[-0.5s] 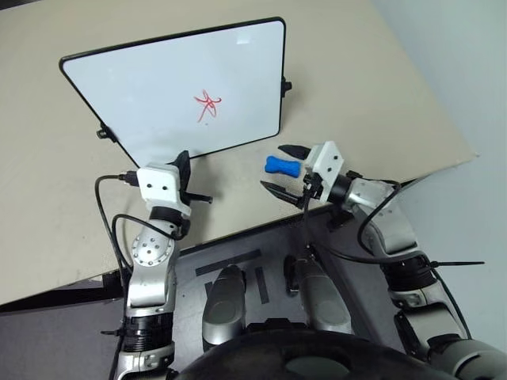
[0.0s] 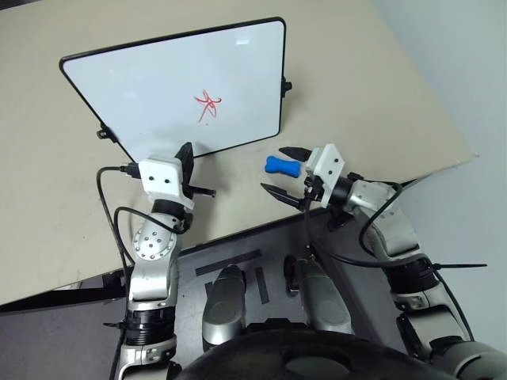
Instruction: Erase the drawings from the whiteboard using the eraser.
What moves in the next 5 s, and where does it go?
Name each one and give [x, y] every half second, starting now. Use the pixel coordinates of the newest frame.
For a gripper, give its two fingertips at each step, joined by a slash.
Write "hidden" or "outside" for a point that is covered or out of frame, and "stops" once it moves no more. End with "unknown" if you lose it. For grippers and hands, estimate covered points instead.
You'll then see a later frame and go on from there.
blue bone-shaped eraser: [283, 166] [283, 166] [283, 166] [276, 161] [240, 137] [215, 130] [213, 100] [214, 84] [221, 104] [210, 79] [196, 132]
left gripper: [187, 142]/[191, 142] [188, 146]/[192, 146] [189, 149]/[193, 149] [189, 152]/[193, 152] [186, 163]/[189, 163] [179, 165]/[182, 165] [180, 159]/[184, 159] [181, 155]/[185, 155] stops
right gripper: [279, 150]/[261, 184] [279, 154]/[264, 182] [279, 158]/[268, 181] [271, 158]/[266, 169] [236, 138]/[234, 143] [209, 133]/[211, 137] [206, 104]/[208, 109] [207, 88]/[209, 93] [215, 107]/[215, 112] [203, 85]/[204, 89] [191, 137]/[193, 142]

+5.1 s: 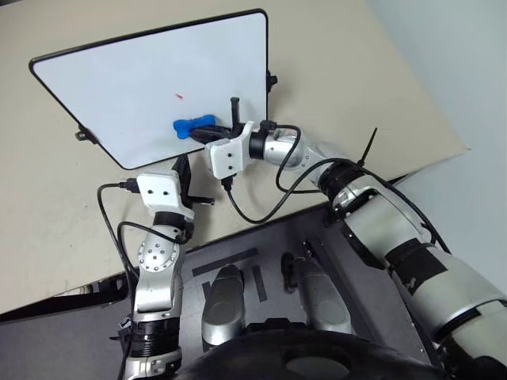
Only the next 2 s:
blue bone-shaped eraser: [194, 126] [200, 135] [213, 145] [255, 162] [272, 169]
left gripper: [183, 154]/[187, 154] [183, 154]/[187, 154] [184, 153]/[187, 153] [185, 149]/[189, 149] [186, 144]/[190, 144]
right gripper: [189, 131]/[191, 135] [194, 139]/[197, 144] [207, 149]/[209, 154] [249, 161]/[249, 172] [263, 157]/[263, 180]

